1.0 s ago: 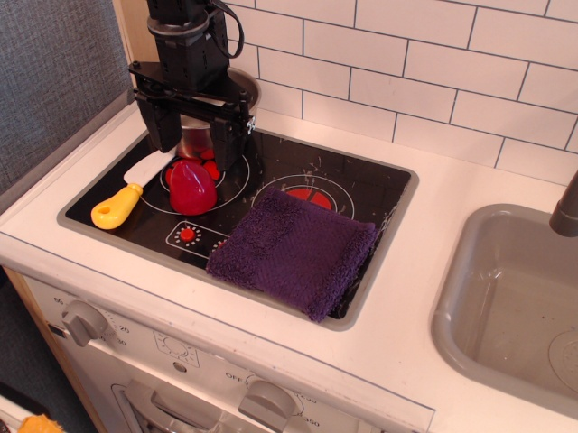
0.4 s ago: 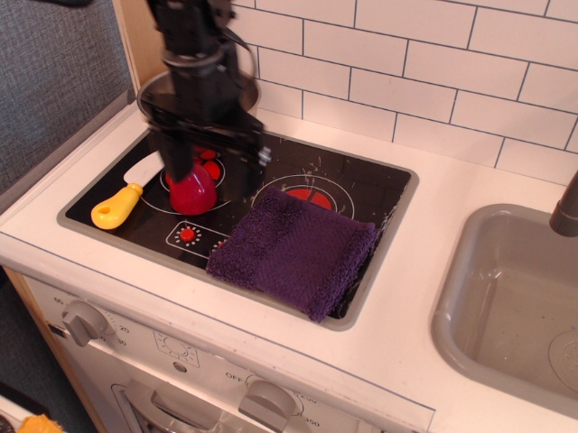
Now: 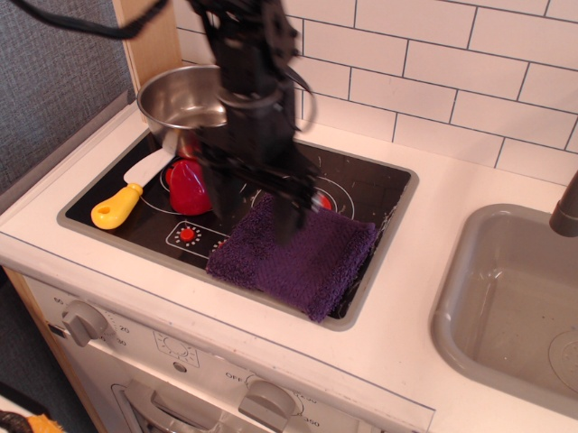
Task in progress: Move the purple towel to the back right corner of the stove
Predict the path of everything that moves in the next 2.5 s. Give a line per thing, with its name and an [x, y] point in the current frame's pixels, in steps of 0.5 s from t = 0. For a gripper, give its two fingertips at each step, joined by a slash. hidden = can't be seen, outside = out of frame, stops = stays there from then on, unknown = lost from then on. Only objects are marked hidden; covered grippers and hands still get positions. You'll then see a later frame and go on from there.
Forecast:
purple towel: [294, 252] [309, 233] [335, 202] [359, 180] [370, 182] [370, 182]
black robot gripper: [223, 216]/[284, 241] [252, 232]/[310, 254] [283, 202]/[341, 221] [309, 176]/[368, 193] [326, 163]/[388, 181] [338, 133]/[401, 151]

